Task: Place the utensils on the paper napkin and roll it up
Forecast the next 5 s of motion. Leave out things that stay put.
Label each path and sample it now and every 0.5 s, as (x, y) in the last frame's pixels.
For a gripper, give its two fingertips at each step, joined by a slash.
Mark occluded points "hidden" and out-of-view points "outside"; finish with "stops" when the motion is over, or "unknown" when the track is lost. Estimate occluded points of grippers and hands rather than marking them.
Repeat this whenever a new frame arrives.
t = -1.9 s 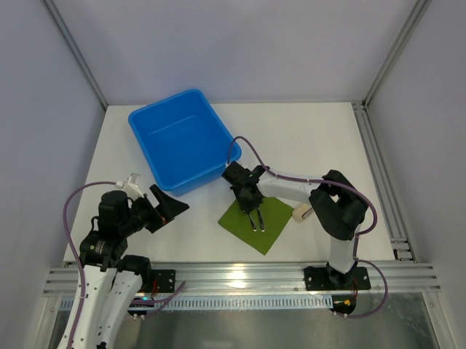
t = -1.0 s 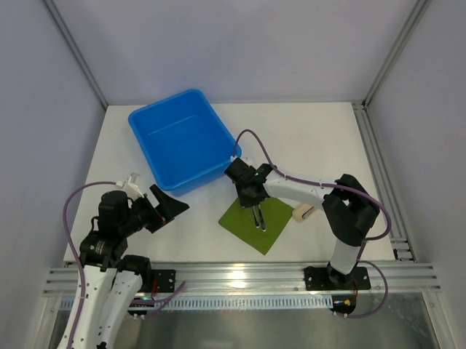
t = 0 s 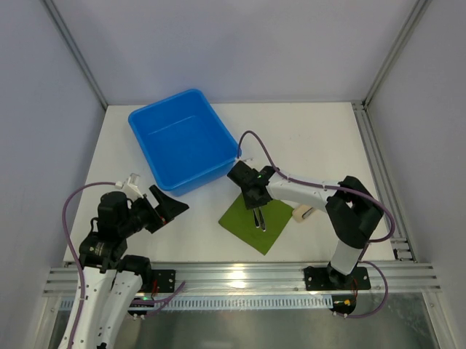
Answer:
robot's right gripper: (252, 206)/(256, 205) (252, 211)/(257, 210) (253, 213)/(255, 212) (253, 213)/(254, 213) (255, 218)/(256, 218) (255, 219)/(256, 219) (252, 215)/(255, 215) (260, 208)/(267, 206) (302, 191)/(305, 191) (320, 194)/(323, 195) (322, 197)/(325, 198)

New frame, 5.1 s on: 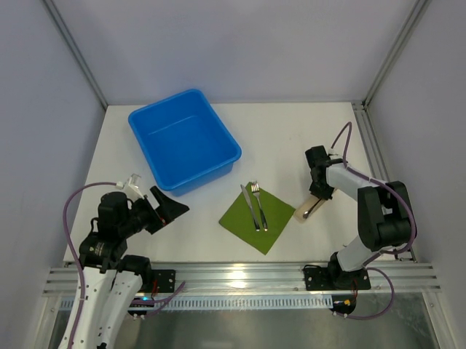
metal spoon: (321, 198) (317, 195) (298, 194) (275, 194) (257, 191) (245, 192) (240, 197) (237, 198) (236, 198) (236, 199) (240, 204)
robot's left gripper: (174, 218)/(188, 207) (174, 218)/(188, 208) (176, 218)/(189, 208) (188, 212)/(199, 203) (220, 220)/(232, 216) (240, 213)/(248, 215) (246, 212)/(251, 213) (246, 209)/(248, 209) (246, 208)/(246, 208) (245, 210)/(245, 210) (250, 217)/(250, 217)
robot's right gripper: (321, 197)/(324, 199) (318, 194)/(318, 194) (319, 189)/(319, 189) (282, 186)/(282, 186) (247, 192)/(247, 192) (242, 189)/(242, 189) (235, 193)/(235, 193) (233, 194)/(233, 194) (233, 193)/(233, 193) (237, 188)/(238, 187) (247, 197)/(251, 193)

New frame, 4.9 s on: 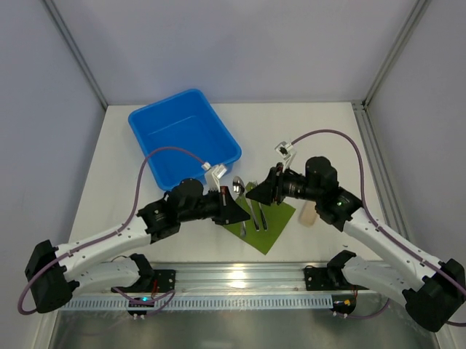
metal spoon: (240, 204) (240, 206) (241, 210) (242, 211) (245, 200) (249, 194) (246, 193) (244, 192) stops
robot's left gripper: (250, 216)/(250, 216) (250, 221)/(250, 221) (251, 224)/(251, 224) (252, 225)/(253, 225) (238, 215)/(249, 218) (229, 205)/(241, 209) (230, 200)/(244, 206) (238, 198)/(244, 200) (241, 200)/(243, 201) (239, 200)/(239, 200) (237, 200)/(237, 200)
robot's right gripper: (246, 194)/(250, 191) (249, 206)/(251, 201) (246, 207)/(247, 203) (241, 209)/(241, 207) (241, 198)/(241, 198) (249, 189)/(249, 189) (245, 188)/(245, 188) (243, 188)/(243, 188) (243, 188)/(243, 188) (240, 188)/(246, 189) (242, 186)/(249, 186)

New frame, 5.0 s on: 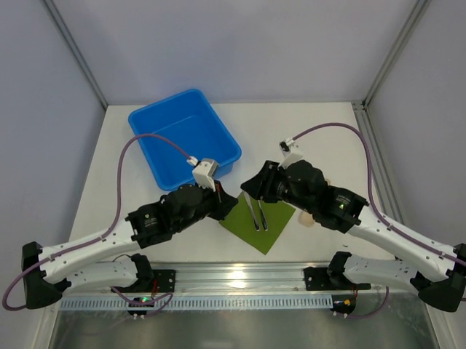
metal spoon: (242, 193) (241, 193) (241, 193) (239, 194) (240, 189) (249, 193) (253, 200) (254, 203) stops
robot's left gripper: (237, 200)/(237, 200) (237, 199)/(237, 199) (237, 200)/(237, 200) (236, 201)/(237, 201) (213, 196)/(230, 199) (186, 202)/(204, 201) (184, 203)/(203, 202) stops
robot's right gripper: (242, 185)/(249, 186) (240, 190)/(246, 193) (239, 191)/(245, 194) (238, 189)/(238, 189) (239, 187)/(239, 187) (248, 191)/(249, 191) (252, 200)/(252, 200) (252, 199)/(252, 199) (252, 198)/(252, 198) (254, 201)/(254, 201) (253, 202)/(254, 202)

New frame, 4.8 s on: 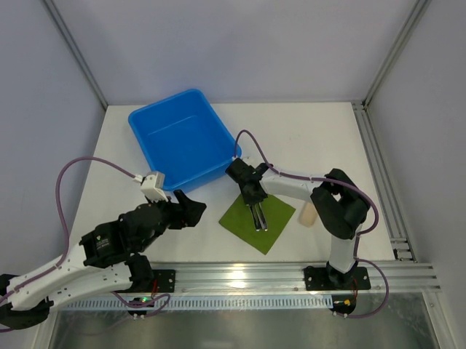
robot's left gripper: (186, 205)/(205, 204) (187, 206)/(206, 205) (190, 208)/(209, 207) (212, 211)/(213, 211) (226, 211)/(227, 211) (233, 212)/(234, 212) (231, 213)/(232, 213) (226, 212)/(228, 212) (221, 215)/(224, 215) (218, 223)/(226, 222) (216, 226)/(227, 225)
robot's right gripper: (254, 202)/(254, 202) (253, 202)/(255, 202) (253, 198)/(255, 197) (267, 202)/(267, 202) (279, 207)/(279, 207) (278, 209)/(278, 209) (277, 215)/(277, 215) (270, 218)/(270, 218) (273, 214)/(274, 214) (267, 236)/(275, 235) (260, 249)/(270, 248)

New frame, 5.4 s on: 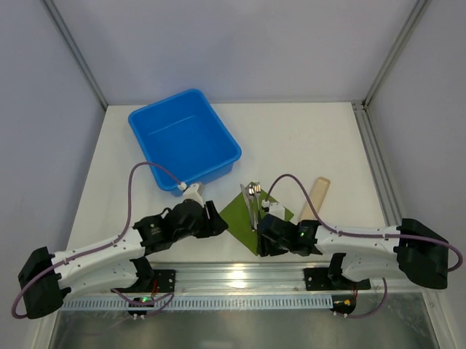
green paper napkin: (254, 219) (254, 219) (254, 218) (254, 217) (253, 213) (256, 212) (258, 212) stops
robot's left gripper: (216, 226)/(227, 225) (212, 226)/(224, 225) (211, 227)/(223, 226) (214, 229)/(224, 228) (222, 230)/(229, 229) (231, 233)/(235, 232) (242, 233)/(244, 233) (248, 232)/(251, 232) (254, 228)/(256, 228) stops
robot's right gripper: (258, 251)/(268, 249) (254, 253)/(263, 250) (257, 250)/(257, 250) (258, 245)/(258, 245) (257, 233)/(257, 233) (255, 226)/(258, 226) (254, 224)/(259, 223) (256, 223)/(261, 222) (268, 226)/(275, 224) (268, 232)/(271, 231) (266, 230)/(268, 229)

